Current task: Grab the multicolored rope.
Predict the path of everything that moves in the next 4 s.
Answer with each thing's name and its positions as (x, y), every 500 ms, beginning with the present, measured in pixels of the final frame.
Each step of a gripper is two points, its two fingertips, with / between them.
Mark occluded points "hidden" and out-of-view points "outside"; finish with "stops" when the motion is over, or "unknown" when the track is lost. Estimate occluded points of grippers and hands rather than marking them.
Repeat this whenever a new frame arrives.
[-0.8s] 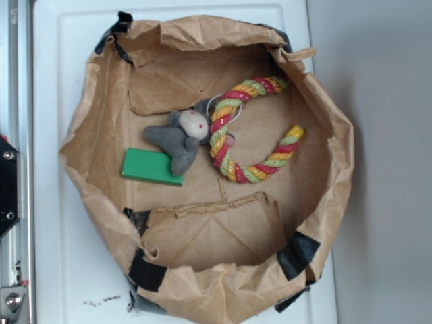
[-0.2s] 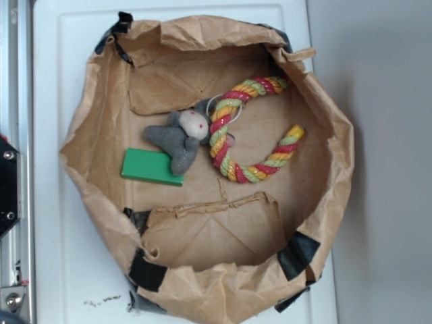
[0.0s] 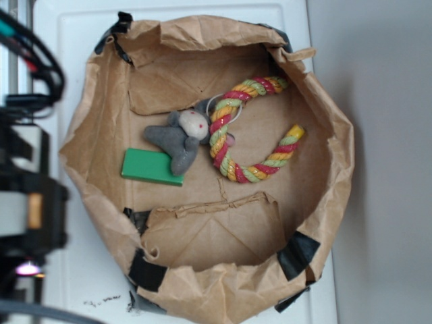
multicolored rope: (251, 131) (251, 131) (251, 131) (250, 130) (249, 129) (247, 128) (240, 123) (240, 121) (230, 115)
gray plush mouse: (186, 136) (186, 136) (186, 136) (185, 134) (184, 133) (181, 130) (173, 124) (168, 125) (156, 125)
robot's right gripper: (51, 173)/(45, 279) (188, 132)/(193, 209) (190, 130)/(195, 207) (230, 136)/(235, 201) (242, 139)/(249, 199) (229, 131)/(221, 186) (218, 123)/(203, 176) (219, 131)/(211, 165) (216, 135)/(211, 161)

